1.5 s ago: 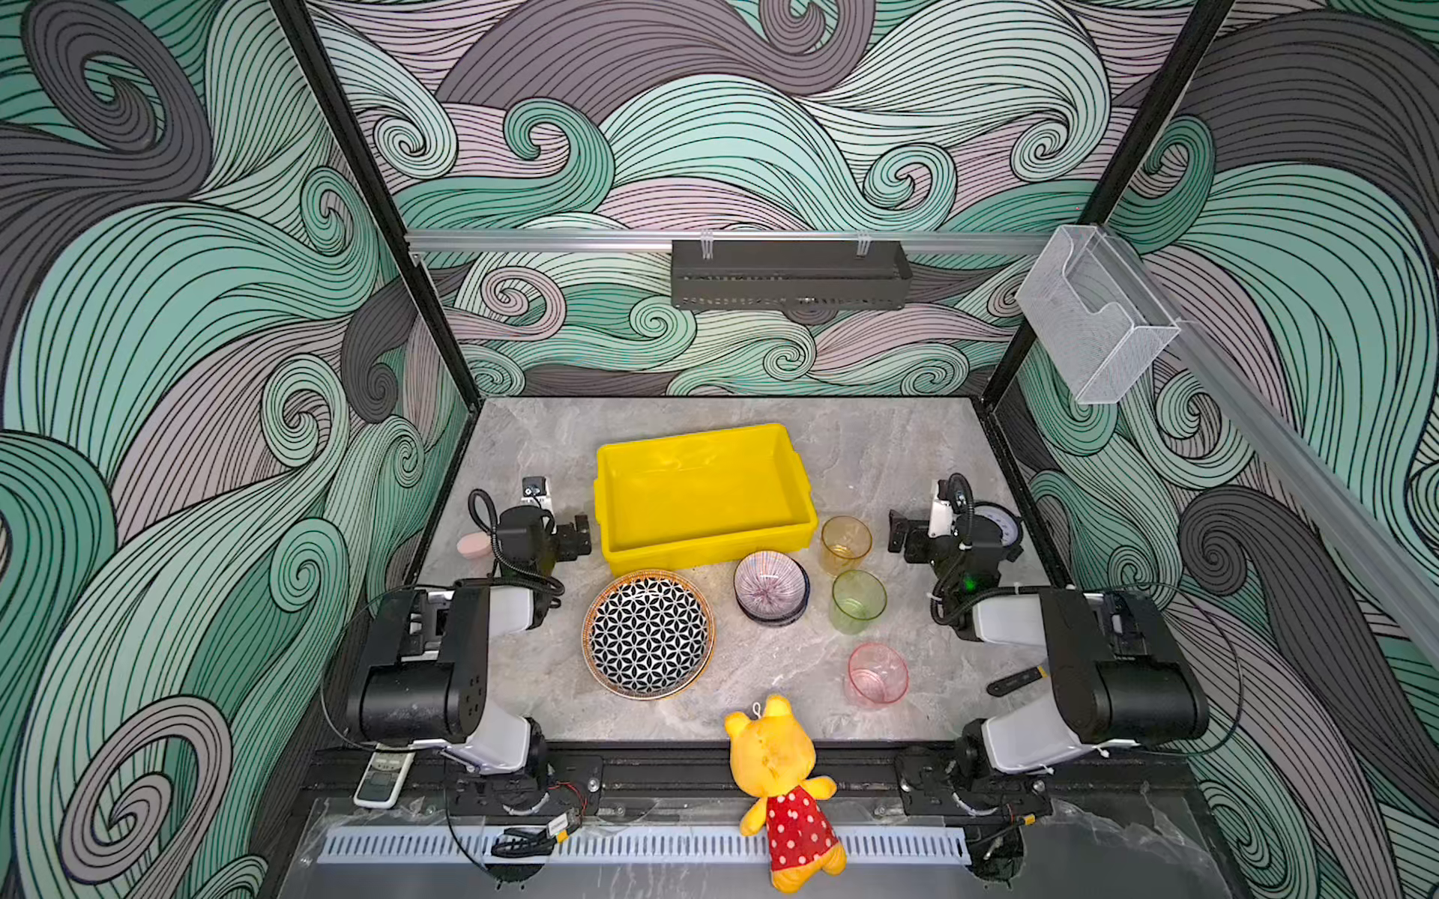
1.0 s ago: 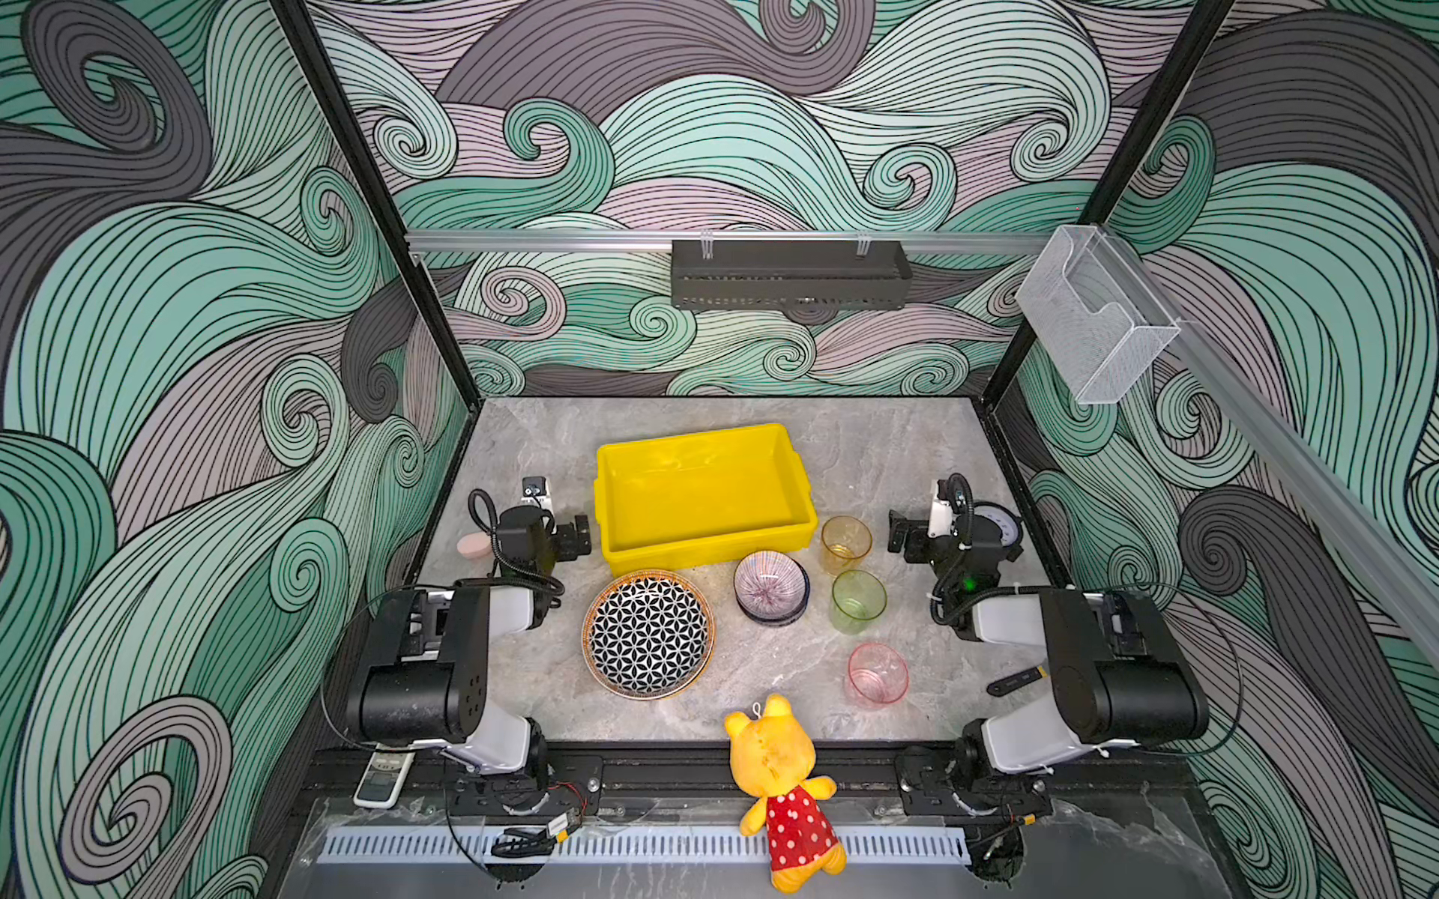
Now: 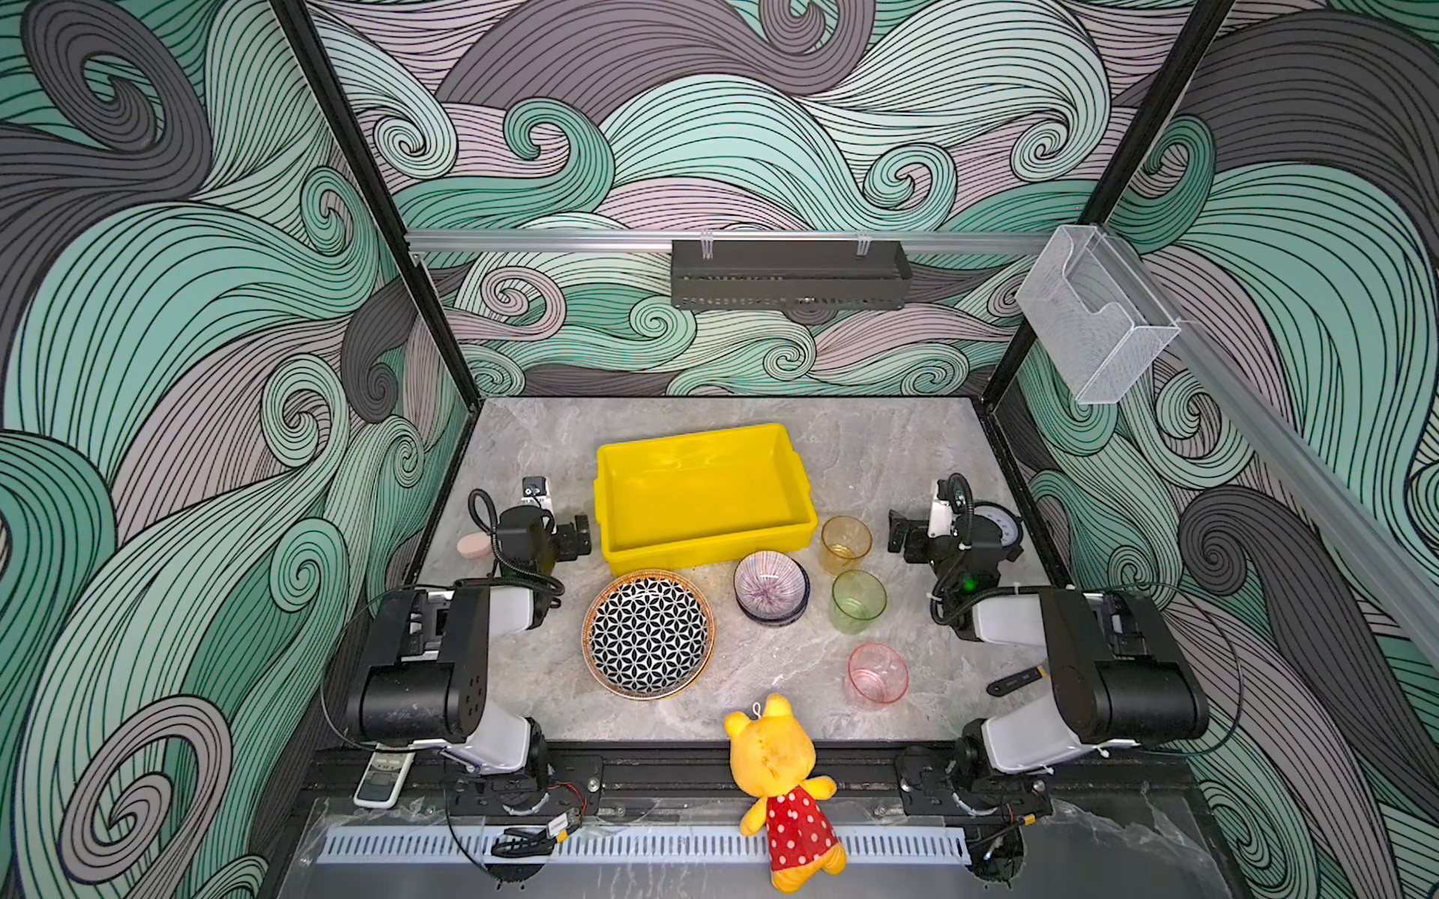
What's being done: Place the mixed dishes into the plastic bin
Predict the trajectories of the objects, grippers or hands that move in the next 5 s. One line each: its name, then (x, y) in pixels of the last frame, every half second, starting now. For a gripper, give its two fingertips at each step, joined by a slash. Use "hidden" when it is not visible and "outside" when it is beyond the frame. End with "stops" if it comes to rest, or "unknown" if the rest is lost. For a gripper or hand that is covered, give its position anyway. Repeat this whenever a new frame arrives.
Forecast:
robot's left gripper: (526, 513)/(577, 509) (525, 513)/(577, 510) (501, 497)/(555, 485) (486, 517)/(536, 494) (495, 544)/(543, 518) (524, 587)/(569, 565) (543, 619)/(589, 598) (545, 648)/(583, 628) (547, 655)/(581, 635) (548, 658)/(581, 637) (555, 670)/(585, 648)
robot's right gripper: (891, 513)/(943, 513) (891, 513)/(943, 513) (899, 489)/(954, 489) (883, 469)/(940, 463) (820, 505)/(866, 488) (748, 568)/(784, 543) (708, 602)/(738, 575) (708, 609)/(729, 591) (697, 602)/(710, 592) stops

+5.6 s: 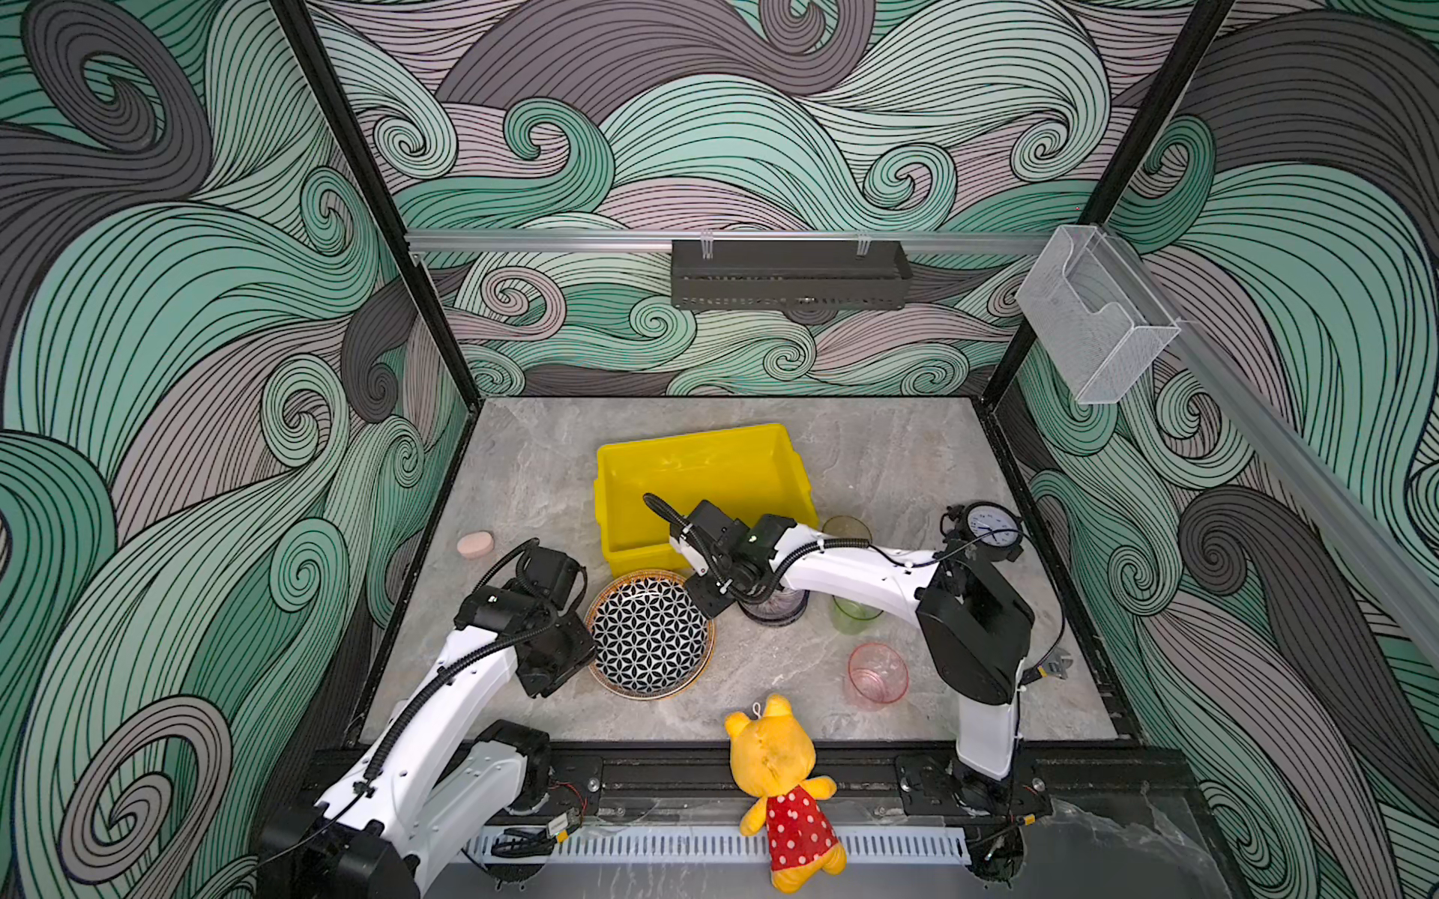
black and white patterned plate with orange rim: (650, 634) (648, 634) (646, 635) (642, 636) (638, 638) (636, 641) (634, 642) (633, 643) (627, 648) (623, 641) (623, 621)
robot's left gripper: (567, 673)/(589, 655) (572, 669)/(592, 652) (578, 669)/(597, 652) (583, 666)/(597, 655) (583, 670)/(598, 657) (582, 674)/(597, 661) (587, 673)/(594, 666) (591, 665)/(594, 662) (580, 671)/(583, 669) (574, 669)/(577, 667) (576, 644)/(578, 642)
robot's right gripper: (699, 601)/(704, 598) (696, 601)/(700, 598) (692, 601)/(696, 598) (690, 602)/(694, 599) (688, 601)/(690, 600) (682, 603)/(684, 602) (682, 609)/(684, 608) (686, 616)/(690, 613) (687, 590)/(695, 583) (700, 567)/(710, 559) (728, 544)/(740, 536)

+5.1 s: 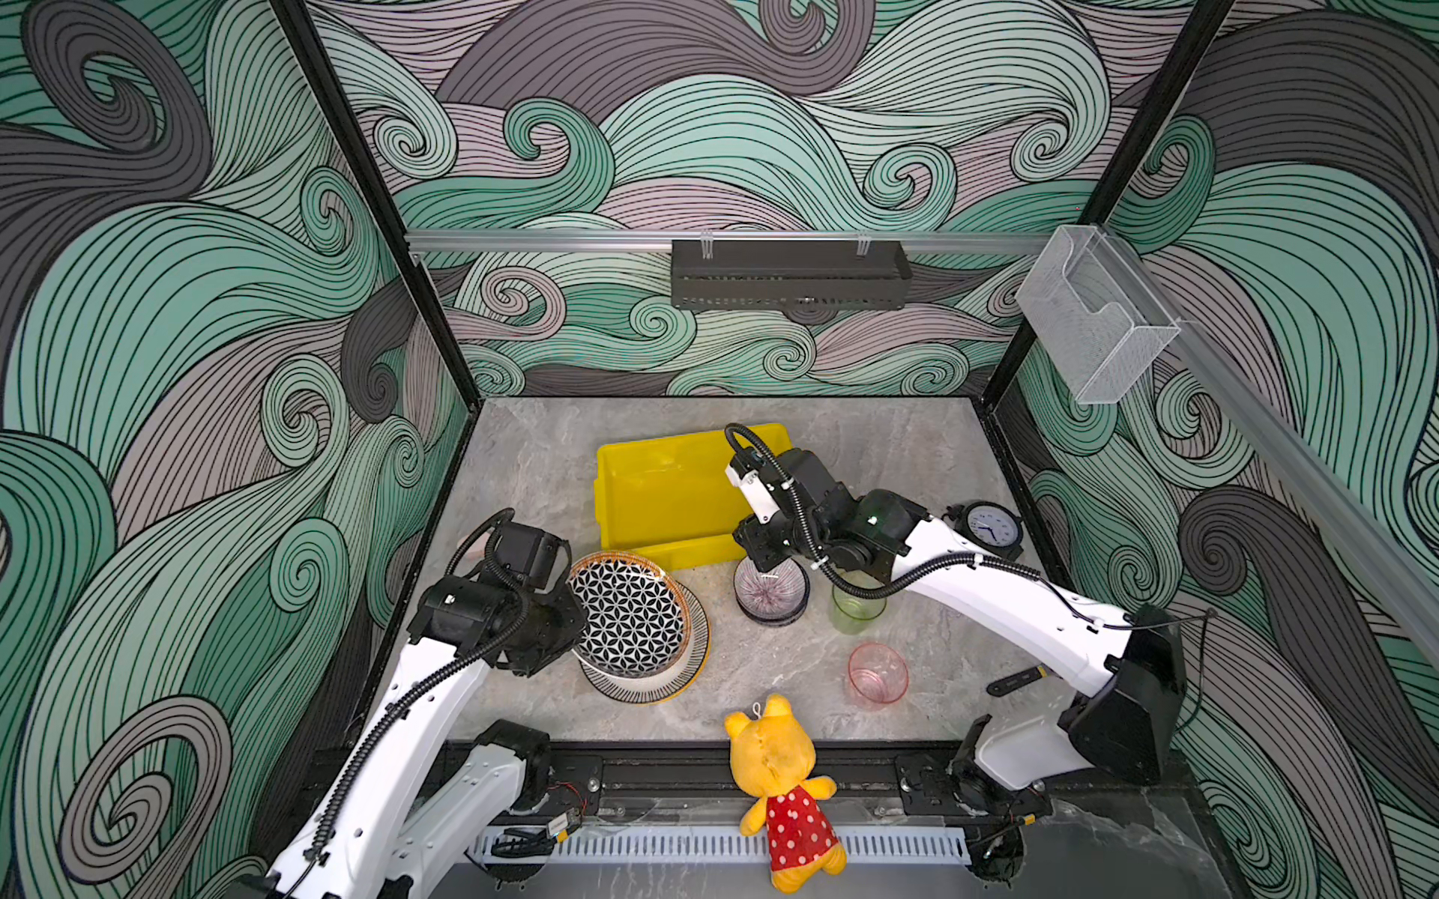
black and white patterned plate with orange rim: (623, 616) (634, 583) (646, 547) (660, 511) (667, 490) (668, 490) (669, 493) stops
robot's left gripper: (577, 635)/(579, 633) (586, 600)/(589, 598) (599, 564)/(602, 563) (615, 523)/(617, 522) (624, 505)/(626, 504) (629, 497)/(631, 496) (638, 493)/(640, 492) (637, 499)/(639, 498) stops
robot's right gripper: (735, 536)/(748, 528) (749, 527)/(765, 519) (753, 521)/(769, 514) (755, 519)/(771, 512) (759, 515)/(777, 508) (762, 513)/(782, 504) (764, 509)/(785, 500) (764, 512)/(785, 503) (761, 514)/(783, 505) (757, 516)/(780, 507) (751, 519)/(773, 512)

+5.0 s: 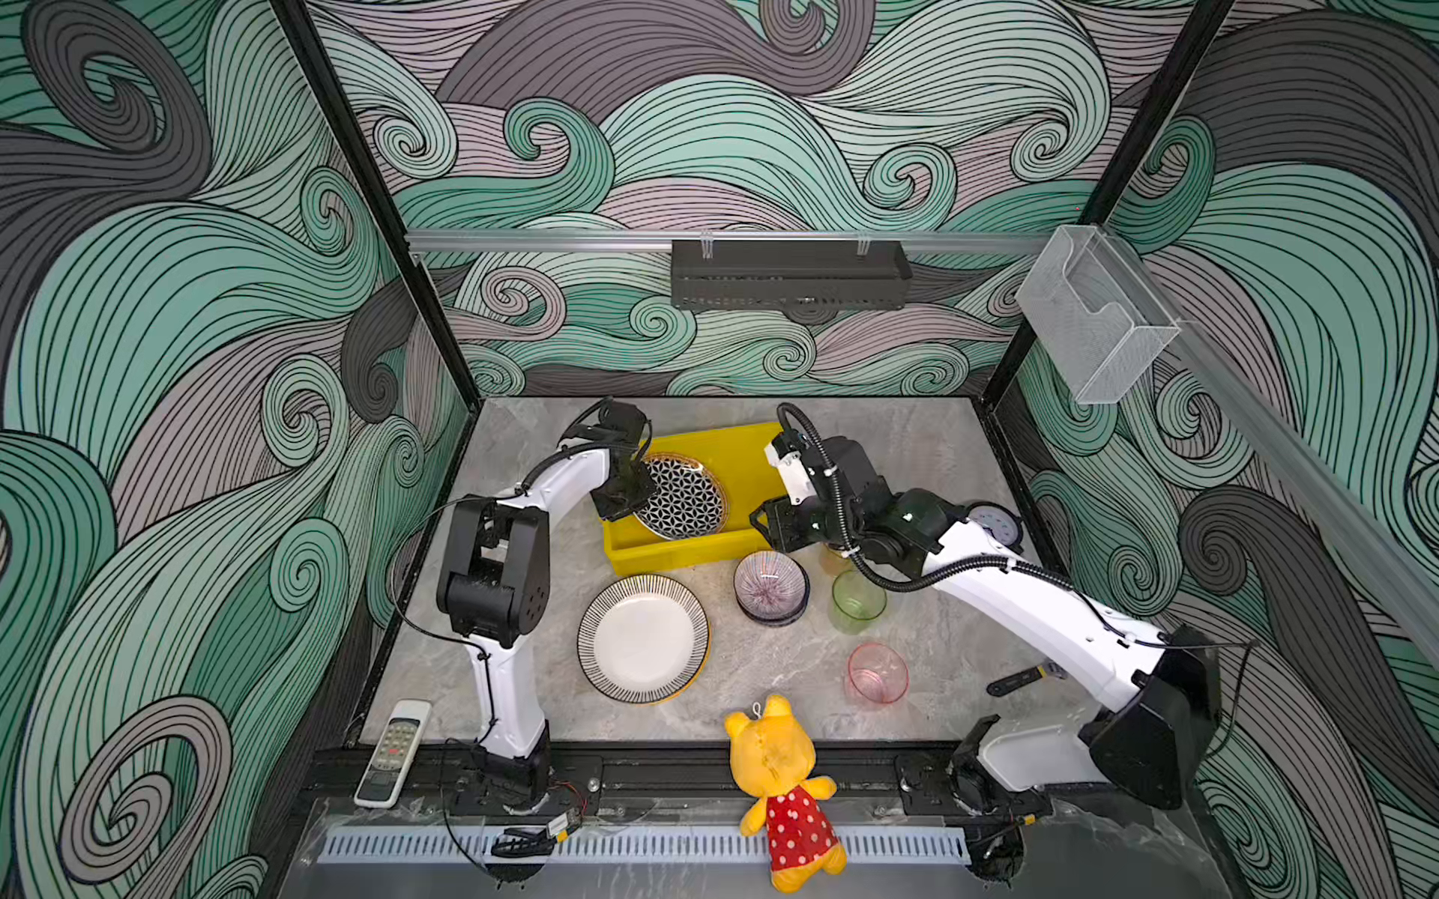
robot's left gripper: (630, 506)/(635, 503) (625, 516)/(632, 513) (620, 523)/(629, 520) (618, 515)/(628, 511) (614, 510)/(625, 507) (613, 483)/(626, 478) (601, 496)/(615, 491) (587, 540)/(602, 534) (575, 591)/(593, 585) (576, 639)/(593, 631) (566, 657)/(584, 647)
robot's right gripper: (751, 519)/(773, 512) (748, 522)/(769, 516) (745, 522)/(767, 516) (745, 525)/(767, 518) (744, 527)/(767, 521) (744, 532)/(767, 525) (734, 553)/(759, 543) (730, 572)/(757, 560) (708, 616)/(735, 598) (713, 632)/(740, 615) (709, 636)/(732, 620)

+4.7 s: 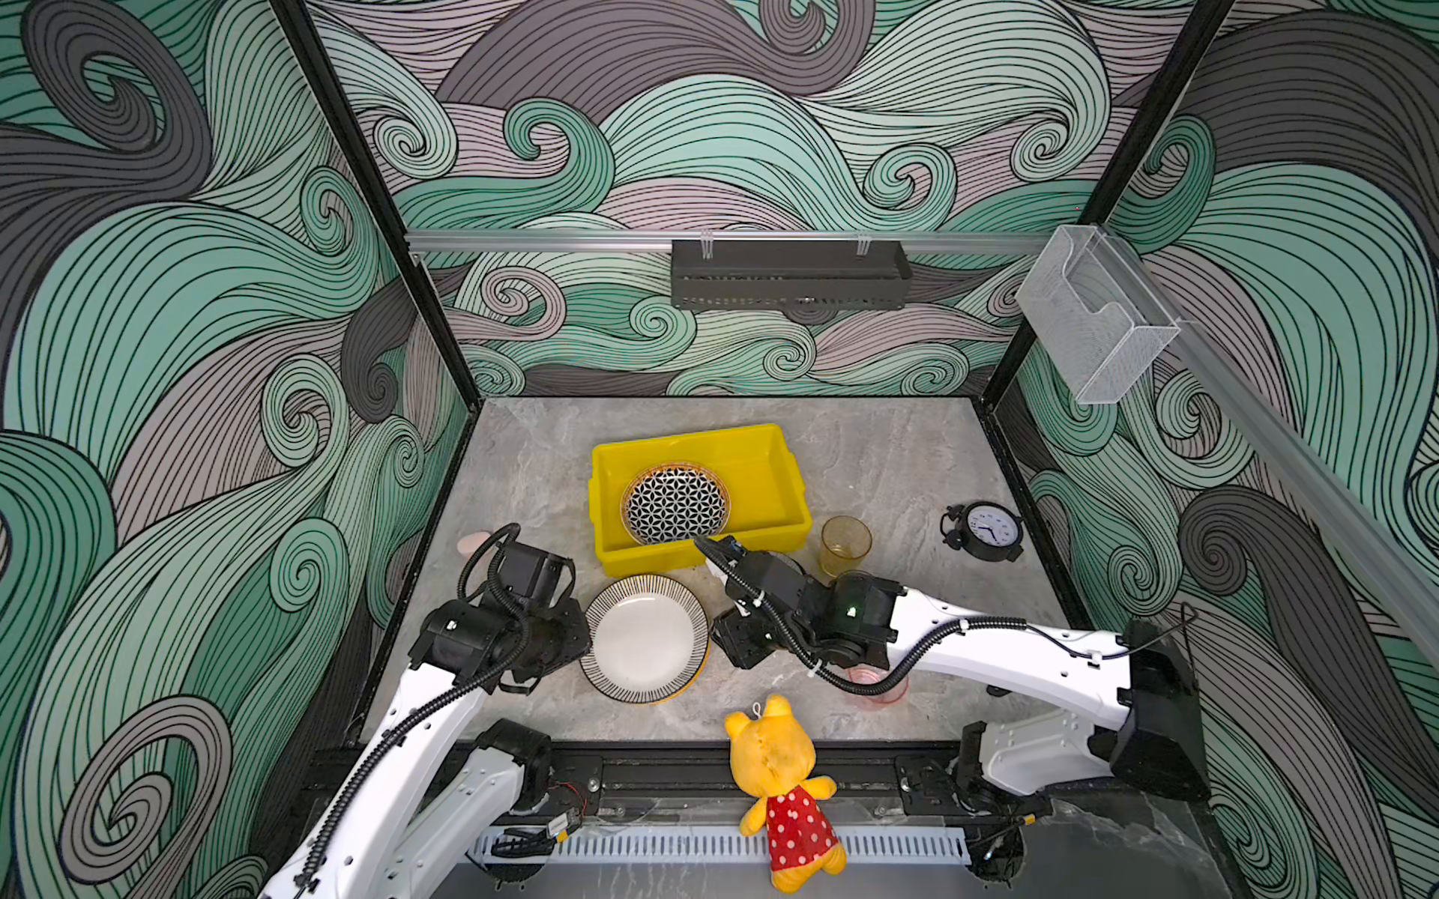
robot's left gripper: (573, 645)/(590, 636) (565, 663)/(582, 652) (566, 662)/(583, 651) (570, 657)/(587, 645) (572, 651)/(590, 640) (573, 651)/(590, 640) (571, 663)/(588, 652) (577, 675)/(594, 663) stops
robot's right gripper: (711, 635)/(737, 618) (701, 623)/(724, 608) (685, 607)/(704, 596) (693, 593)/(705, 586) (690, 594)/(699, 589) (693, 601)/(699, 598) (693, 600)/(696, 598) (691, 597)/(692, 597) stops

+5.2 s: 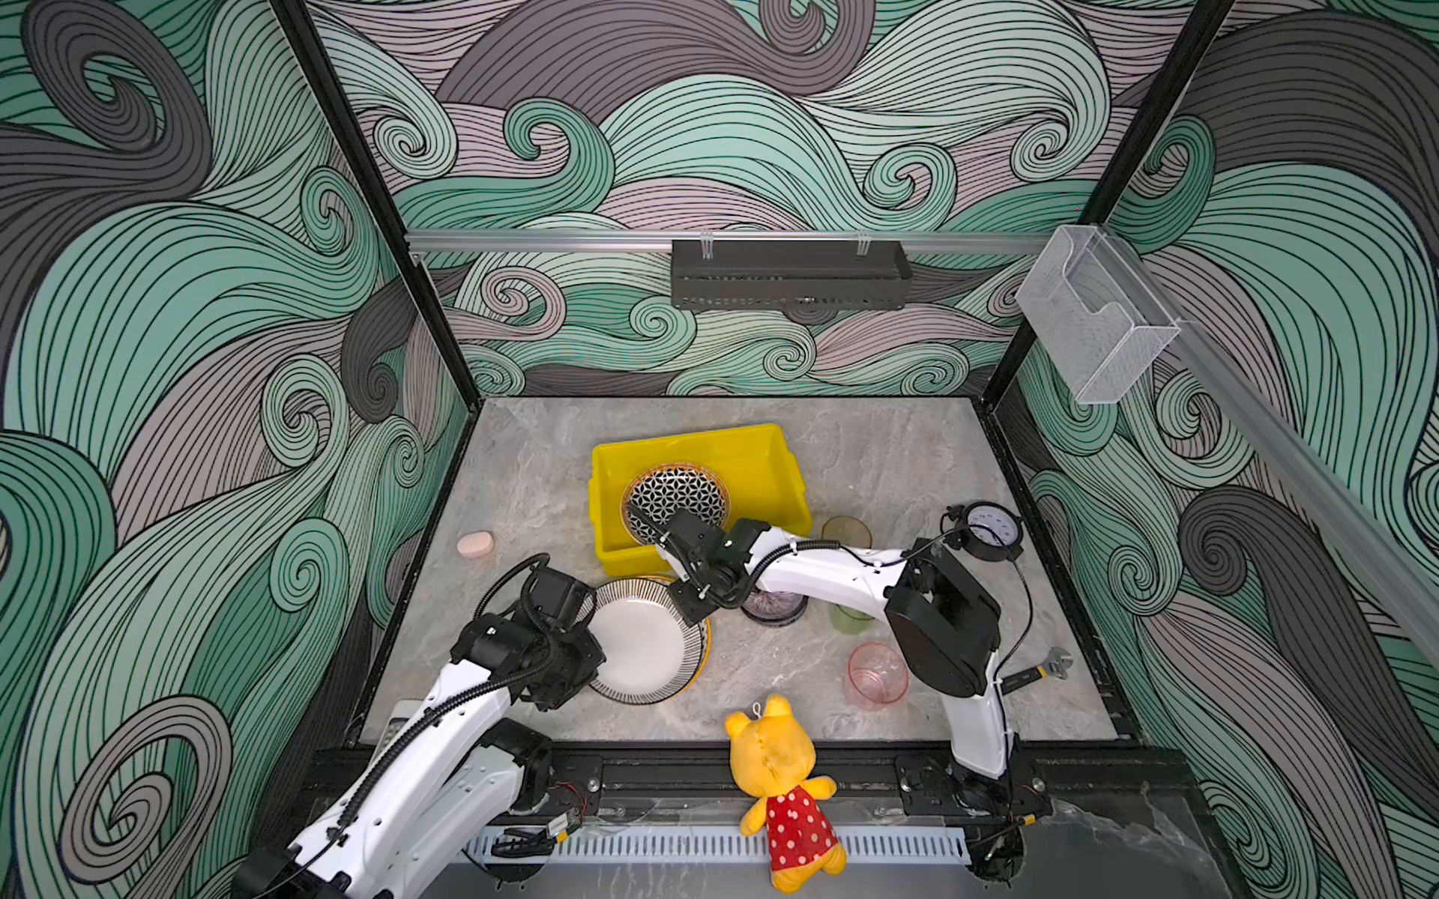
white plate with black striped rim: (636, 641) (638, 639) (635, 642) (629, 644) (625, 643) (625, 629) (627, 614) (639, 582) (655, 552) (673, 523) (684, 506)
robot's left gripper: (590, 672)/(594, 669) (592, 668)/(594, 666) (588, 668)/(589, 667) (582, 670)/(584, 669) (574, 663)/(576, 662) (573, 650)/(575, 649) (576, 634)/(577, 633) (586, 603)/(587, 602) (601, 570)/(603, 569) (626, 533)/(627, 532) (631, 506)/(632, 505)
robot's right gripper: (687, 609)/(688, 608) (690, 620)/(698, 615) (684, 610)/(697, 600) (689, 593)/(704, 582) (704, 586)/(723, 573) (714, 579)/(734, 565) (733, 569)/(754, 555) (750, 563)/(773, 551) (765, 551)/(790, 540) (781, 535)/(807, 526) (786, 530)/(812, 523)

